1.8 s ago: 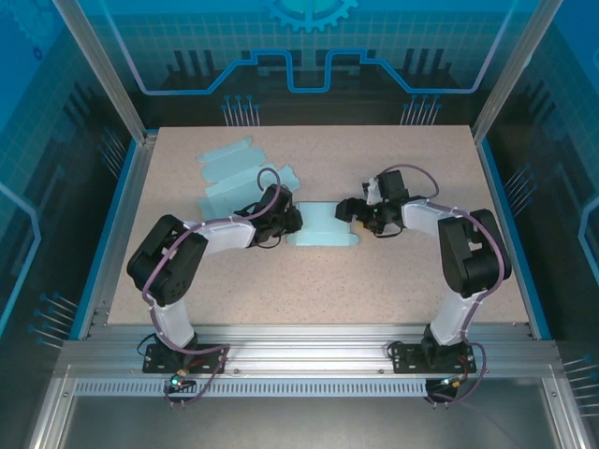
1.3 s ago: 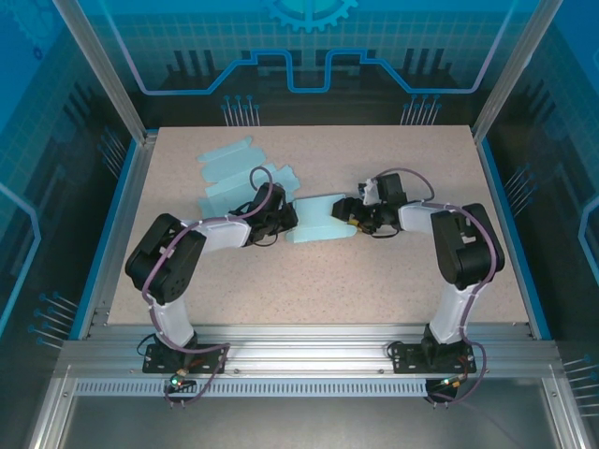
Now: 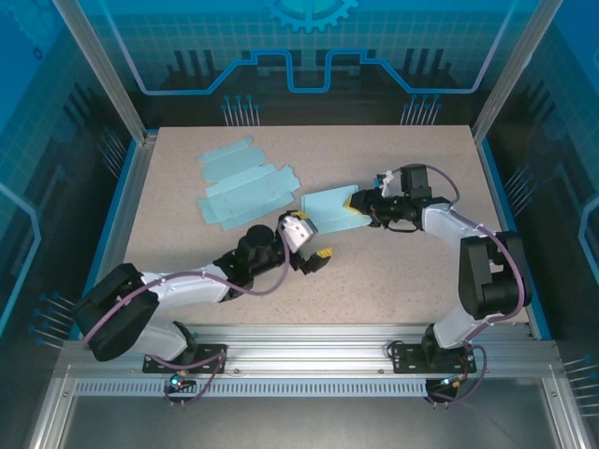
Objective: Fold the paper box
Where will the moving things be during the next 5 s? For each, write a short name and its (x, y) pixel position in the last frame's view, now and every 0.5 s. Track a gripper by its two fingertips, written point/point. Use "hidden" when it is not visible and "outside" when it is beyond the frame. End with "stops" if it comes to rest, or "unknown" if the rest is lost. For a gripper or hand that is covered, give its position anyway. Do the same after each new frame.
light blue paper box: (335, 210) (334, 209) (334, 208) (333, 207) (329, 232) (323, 242) (318, 247) (318, 247) (318, 246) stops
robot's left gripper: (308, 218)/(329, 247) (312, 202)/(329, 231) (316, 207)/(324, 223) (317, 213)/(322, 225) (316, 231)/(319, 244) (306, 241)/(310, 255) (304, 235)/(310, 257) (297, 231)/(305, 256) (294, 235)/(302, 254) stops
robot's right gripper: (346, 206)/(352, 213) (346, 204)/(352, 212) (346, 202)/(352, 210) (345, 203)/(354, 215) (359, 199)/(373, 214) (371, 206)/(389, 213) (354, 219)/(369, 217) (343, 228)/(358, 222) (343, 229)/(349, 227) (345, 232)/(353, 229) (344, 233)/(347, 232)

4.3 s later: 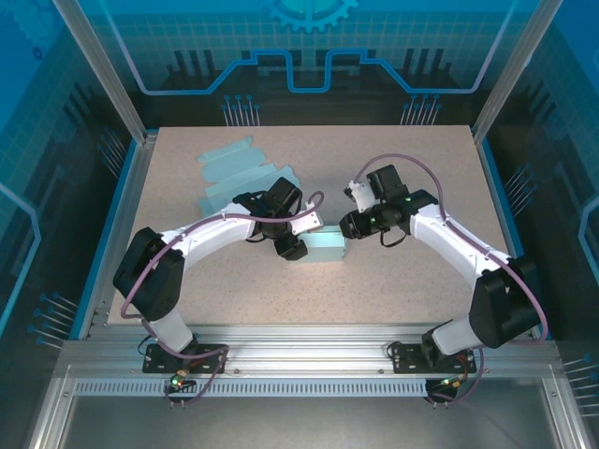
robot's left gripper: (295, 235)/(302, 252) (295, 235)/(302, 251) (295, 236)/(302, 251) (295, 230)/(304, 248) (294, 233)/(302, 249) (295, 231)/(304, 248) (287, 212)/(301, 228) (263, 229)/(274, 237) (266, 232)/(277, 239) (271, 231)/(279, 236) (276, 233)/(278, 234)

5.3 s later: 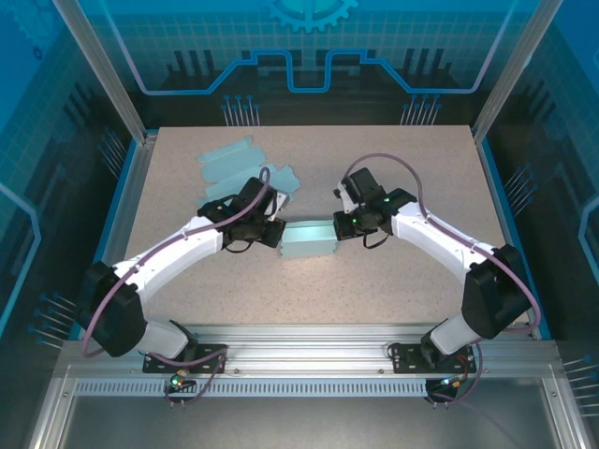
robot's left gripper: (278, 232)/(279, 232) (279, 230)/(279, 230) (280, 230)/(281, 230) (279, 232)/(279, 232) (275, 234)/(287, 236) (261, 219)/(291, 220) (264, 227)/(293, 223) (265, 240)/(293, 235) (264, 234)/(294, 231) (296, 231)/(316, 260) (301, 223)/(311, 256)

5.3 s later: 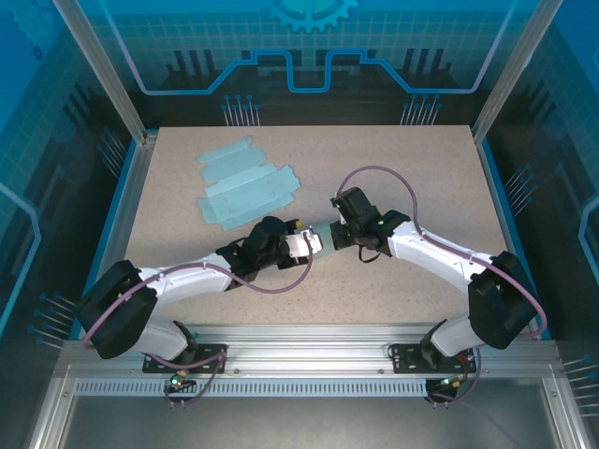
robot's right gripper: (340, 231)/(340, 231) (338, 234)/(343, 233) (334, 220)/(353, 219) (326, 221)/(343, 223) (326, 220)/(339, 223) (325, 219)/(340, 222) (328, 209)/(346, 214) (334, 215)/(347, 220) (336, 220)/(343, 223) stops

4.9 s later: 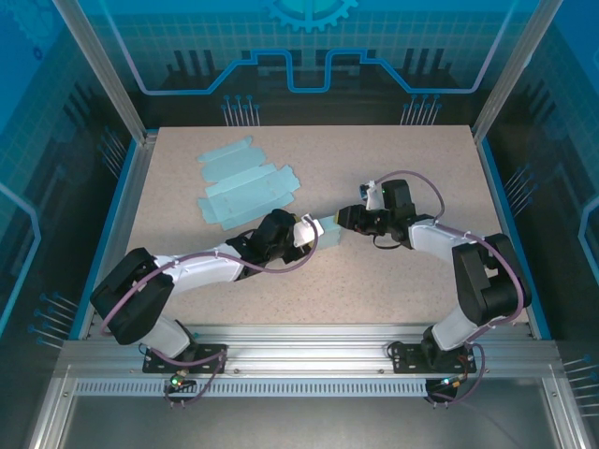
robot's left gripper: (299, 224)/(309, 242) (294, 212)/(315, 237) (263, 213)/(294, 213) (260, 233)/(283, 225) (269, 235)/(284, 228) (279, 235)/(283, 233) (275, 240)/(284, 235) (273, 243)/(286, 236) (277, 242)/(287, 236) (283, 236)/(284, 235) (286, 239)/(289, 238)
robot's right gripper: (337, 222)/(344, 225) (335, 220)/(343, 222) (333, 218)/(341, 220) (332, 216)/(341, 217) (332, 216)/(341, 218) (331, 217)/(340, 218) (330, 216)/(339, 218) stops

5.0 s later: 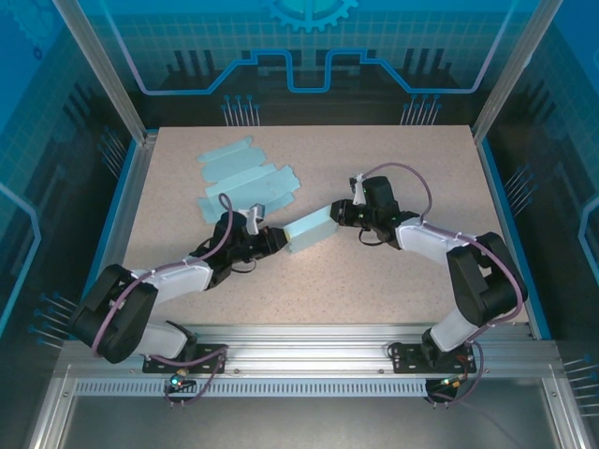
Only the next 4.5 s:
light blue paper box: (312, 229) (318, 235) (322, 242) (320, 243) (320, 242) (333, 231) (360, 209) (370, 201) stops
robot's left gripper: (286, 238)/(289, 237) (300, 260)/(304, 260) (304, 266)/(312, 271) (279, 232)/(301, 244) (286, 262)/(307, 260) (314, 250)/(327, 247) (347, 214)/(360, 211) (318, 211)/(342, 207) (223, 217)/(250, 206) (205, 225)/(233, 212)
robot's right gripper: (333, 213)/(337, 214) (341, 220)/(348, 220) (351, 237)/(365, 239) (360, 251)/(382, 253) (344, 234)/(372, 234) (353, 229)/(368, 232) (378, 209)/(392, 214) (374, 191)/(394, 198) (312, 178)/(334, 179) (291, 184)/(307, 185)

